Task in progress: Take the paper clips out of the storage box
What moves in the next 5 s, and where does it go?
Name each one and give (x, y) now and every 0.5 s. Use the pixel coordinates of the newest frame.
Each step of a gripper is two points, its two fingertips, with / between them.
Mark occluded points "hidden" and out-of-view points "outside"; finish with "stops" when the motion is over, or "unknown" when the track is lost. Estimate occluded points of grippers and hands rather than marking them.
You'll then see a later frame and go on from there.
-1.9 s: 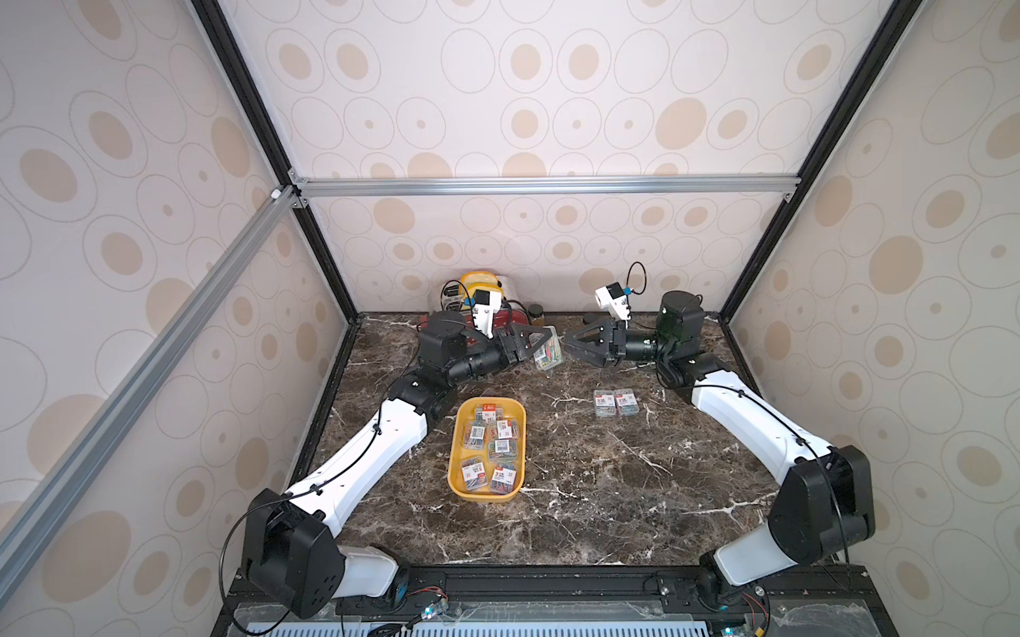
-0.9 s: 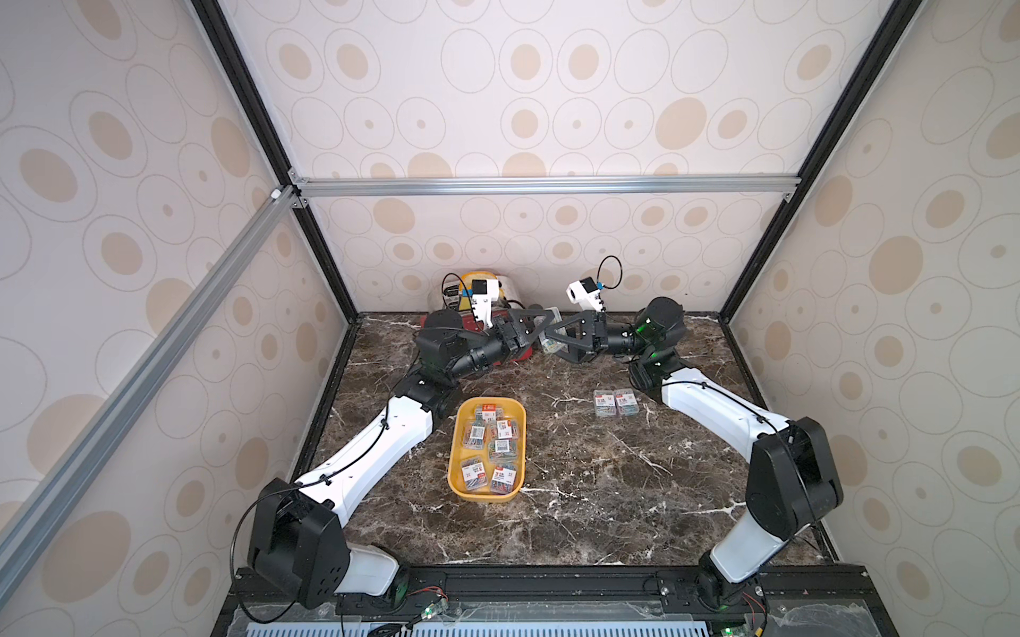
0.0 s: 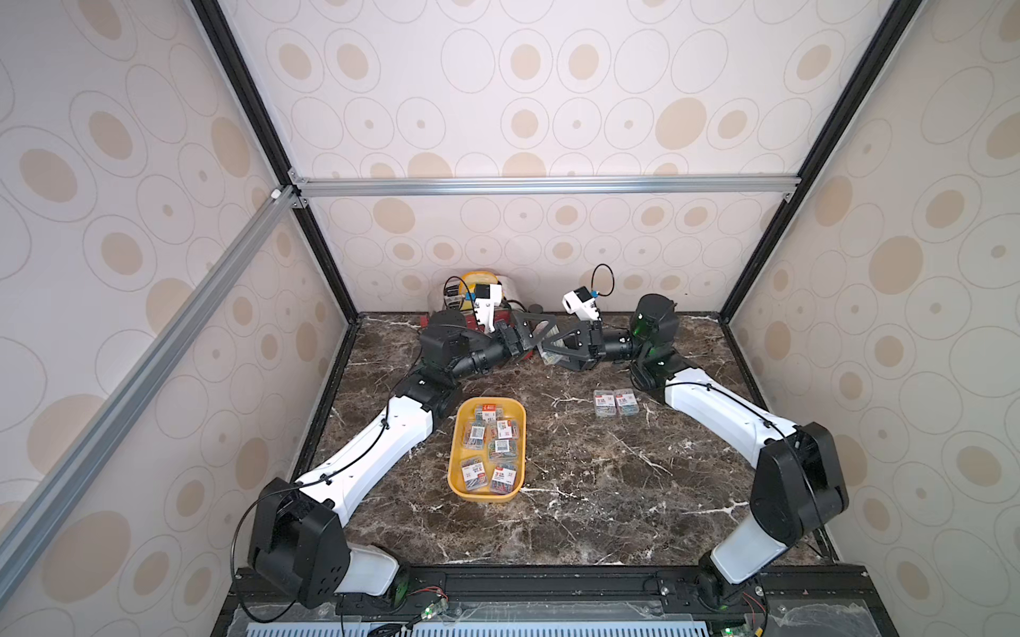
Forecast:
clear paper clip box: (551, 344) (555, 372) (559, 400) (561, 398) (559, 400) (561, 404) (564, 412) (567, 422) (567, 421) (567, 414) (588, 400)
left gripper: (551, 333)/(545, 322) (541, 351)/(535, 339) (531, 369)/(526, 357) (550, 392)/(545, 378) (558, 393)/(551, 382) (559, 399)/(554, 388) (563, 405)/(558, 396) (568, 411)/(563, 404) (571, 413)/(566, 406) (573, 408)/(568, 402) (567, 397)/(563, 385)
right gripper: (540, 347)/(547, 339) (547, 384)/(555, 374) (555, 420)/(564, 409) (558, 417)/(566, 408) (556, 417)/(564, 408) (556, 421)/(564, 410) (561, 428)/(569, 417) (568, 436)/(576, 425) (564, 432)/(573, 421) (563, 428)/(572, 417) (582, 415)/(591, 405)

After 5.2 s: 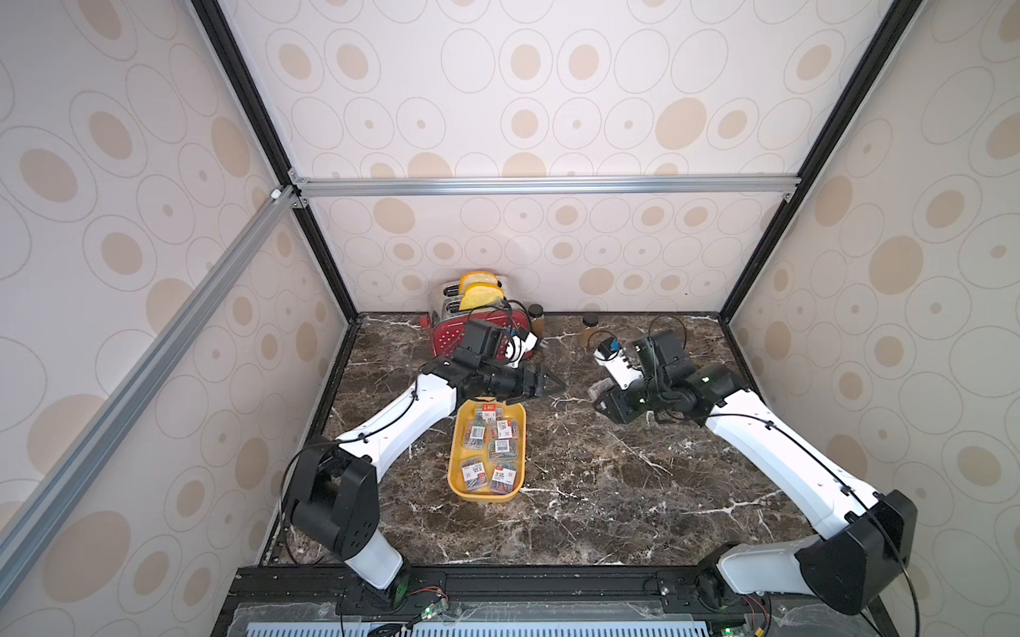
clear paper clip box: (602, 393) (647, 406) (655, 403) (652, 404) stops
right gripper: (594, 408)/(604, 398) (642, 409)/(645, 398) (652, 406)/(653, 393) (647, 408)/(649, 395) (645, 408)/(647, 395) (644, 408)/(646, 394) (644, 405)/(646, 390) (652, 400)/(653, 386) (664, 397)/(664, 386) stops

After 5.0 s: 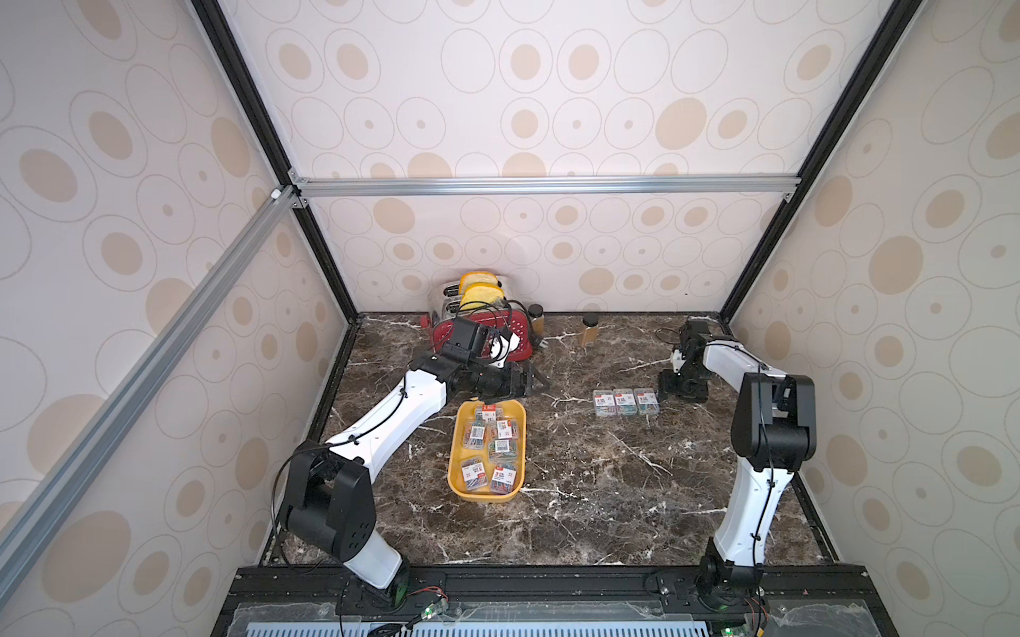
clear paper clip box: (502, 479) (502, 479) (502, 479) (502, 479) (502, 479) (504, 470) (507, 453) (512, 436) (534, 419) (545, 412) (549, 407)
left gripper: (551, 387)/(548, 376) (528, 413)/(528, 400) (510, 451)/(510, 438) (508, 473)/(510, 459) (505, 483)/(509, 468) (506, 476)/(510, 461) (509, 458)/(512, 444) (513, 440)/(516, 427) (542, 414)/(540, 404) (557, 401)/(552, 393) (563, 394)/(557, 385)
right gripper: (661, 401)/(661, 392) (654, 387)/(656, 377) (632, 401)/(632, 388) (629, 405)/(629, 392) (626, 407)/(626, 394) (619, 408)/(619, 396) (611, 409)/(611, 397) (599, 411)/(599, 398) (575, 422)/(579, 411) (556, 423)/(561, 412) (553, 421)/(557, 410)

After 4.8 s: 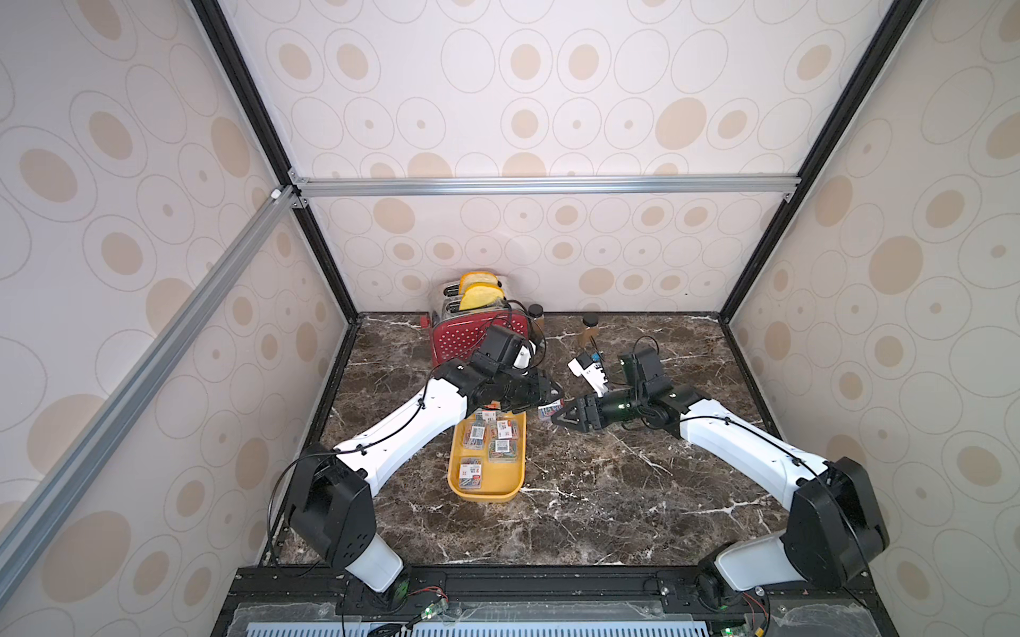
clear paper clip box: (548, 408) (551, 405) (554, 402) (555, 404) (558, 404) (564, 404) (570, 405) (576, 408) (580, 405) (581, 403) (591, 405)
left gripper: (563, 397)/(556, 389) (563, 391)/(558, 381) (564, 385)/(559, 373) (556, 383)/(553, 370) (562, 390)/(557, 380) (565, 391)/(561, 383) (568, 393)/(564, 386) (575, 397)/(570, 390) (581, 394)/(576, 388) (584, 393)/(579, 386) (584, 392)/(579, 378)
right gripper: (551, 422)/(556, 411) (554, 420)/(559, 409) (557, 418)/(562, 408) (562, 420)/(566, 410) (561, 419)/(567, 410) (563, 417)/(569, 407) (571, 416)/(576, 407) (579, 420)/(585, 411) (574, 422)/(581, 411) (574, 419)/(581, 410) (581, 423)/(589, 412)

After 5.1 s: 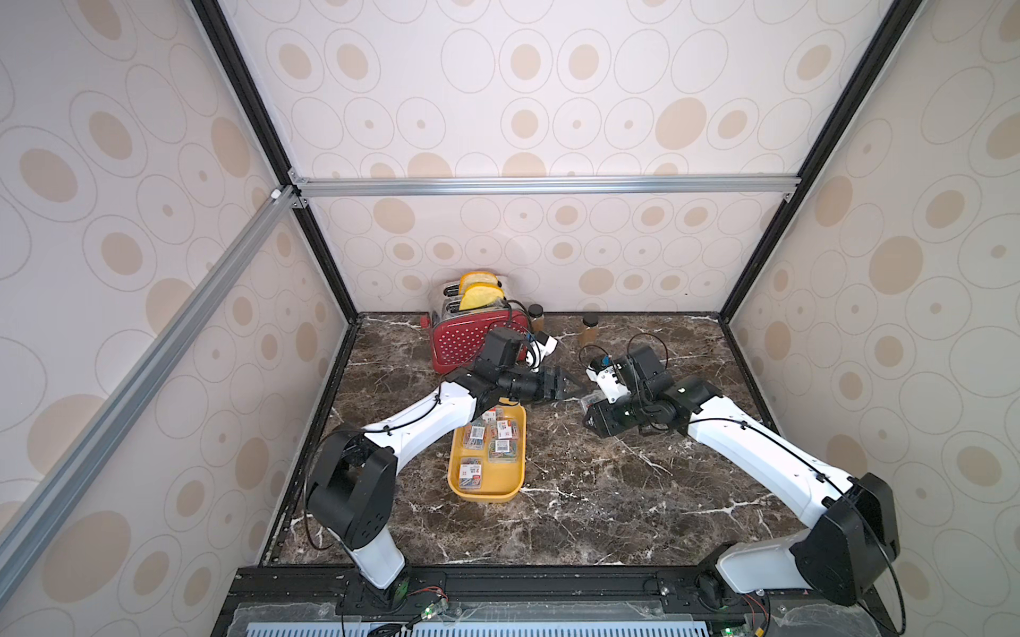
clear paper clip box: (593, 406) (610, 435) stops
left gripper: (583, 392)/(579, 376) (556, 392)/(553, 379) (556, 393)/(553, 381) (556, 394)/(553, 381) (556, 395)/(553, 382) (556, 395)/(553, 382) (556, 395)/(553, 382) (556, 395)/(553, 383) (556, 397)/(553, 385) stops
right gripper: (583, 424)/(591, 412) (606, 444)/(607, 430) (604, 441)/(606, 427) (603, 440)/(605, 425) (603, 438)/(604, 424) (602, 438)/(604, 424) (602, 438)/(604, 423) (602, 436)/(603, 422) (599, 435)/(601, 419) (601, 429)/(601, 415) (606, 435)/(606, 422)

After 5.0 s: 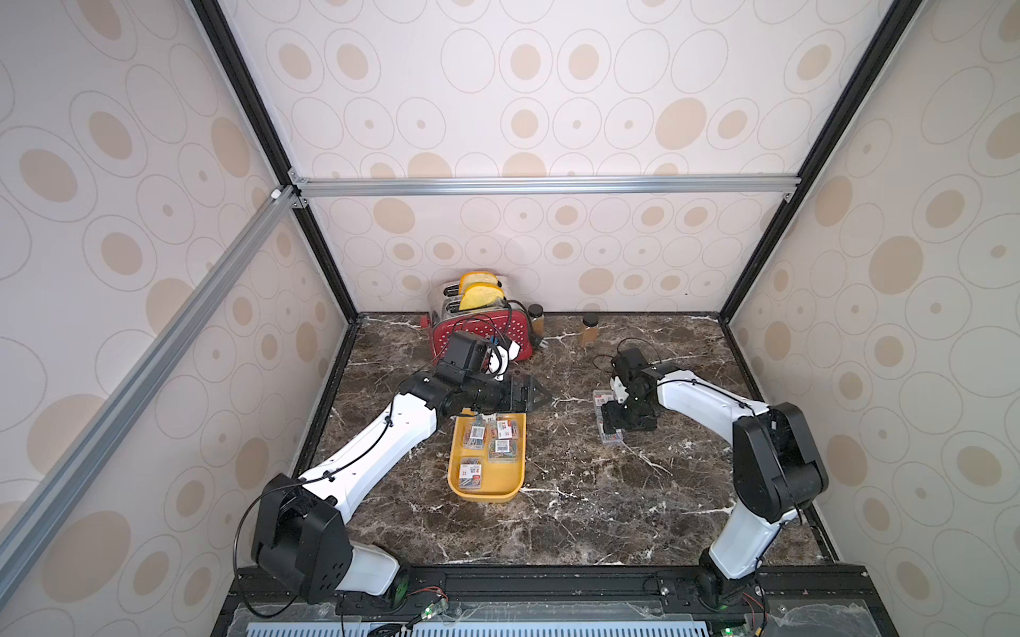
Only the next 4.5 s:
left gripper: (551, 403)/(548, 390) (551, 403)/(548, 390) (551, 403)/(548, 390) (553, 403)/(549, 390) (553, 403)/(550, 390) (544, 411)/(542, 398) (523, 436)/(523, 424) (515, 449)/(516, 436) (508, 457)/(510, 443) (504, 459)/(507, 443)

